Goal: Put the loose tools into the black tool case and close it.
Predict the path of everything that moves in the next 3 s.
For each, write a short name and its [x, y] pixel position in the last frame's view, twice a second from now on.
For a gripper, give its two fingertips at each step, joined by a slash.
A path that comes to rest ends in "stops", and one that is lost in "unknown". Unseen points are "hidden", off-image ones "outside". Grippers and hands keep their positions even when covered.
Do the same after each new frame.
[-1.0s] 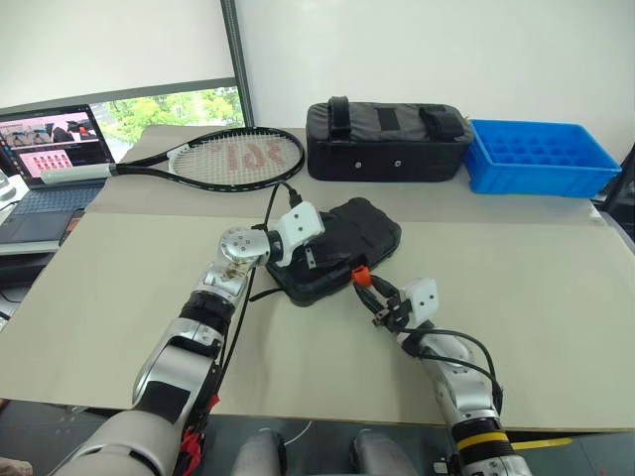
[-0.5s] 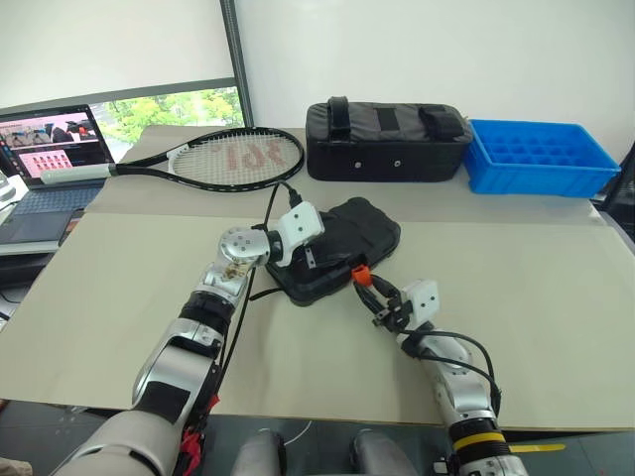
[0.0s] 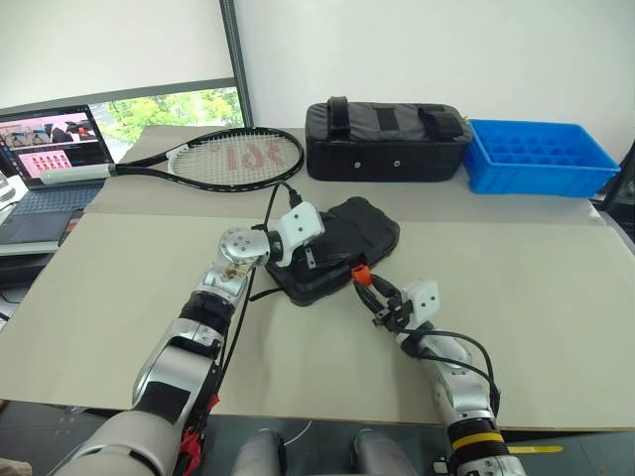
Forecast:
right gripper: [353, 280]/[366, 274] [352, 275]/[365, 269] [351, 274]/[365, 267] [353, 268]/[372, 261] [362, 280]/[371, 275] [354, 279]/[364, 273] [354, 281]/[363, 276]

